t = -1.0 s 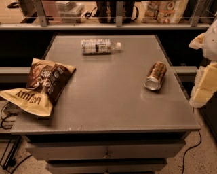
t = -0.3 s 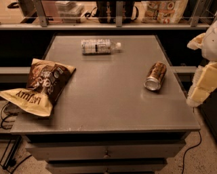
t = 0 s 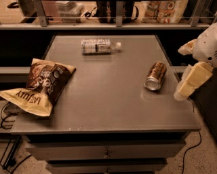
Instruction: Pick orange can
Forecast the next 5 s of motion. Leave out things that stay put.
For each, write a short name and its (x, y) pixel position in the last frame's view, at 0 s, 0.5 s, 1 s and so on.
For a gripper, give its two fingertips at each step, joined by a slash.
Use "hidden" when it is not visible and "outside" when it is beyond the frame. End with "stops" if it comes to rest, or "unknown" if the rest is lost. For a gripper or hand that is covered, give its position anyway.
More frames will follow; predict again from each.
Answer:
orange can: (155, 76) (155, 76) (155, 76) (155, 76) (155, 76) (155, 76) (155, 76) (155, 76) (155, 76) (149, 73) (151, 67)
robot gripper: (178, 98)/(178, 51) (170, 92)/(173, 54) (164, 89)/(175, 49) (159, 84)/(178, 43) (156, 80)/(177, 38) (153, 82)/(172, 44) (149, 85)/(166, 51) (144, 86)/(160, 55) (140, 86)/(156, 59) (140, 86)/(152, 66) (142, 80)/(153, 63)

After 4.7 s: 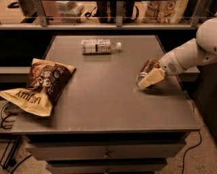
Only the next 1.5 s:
orange can: (149, 72) (152, 64) (156, 49) (168, 23)
robot gripper: (140, 86)/(152, 68) (143, 78)/(154, 60) (147, 64)/(160, 46) (157, 43)/(171, 21)

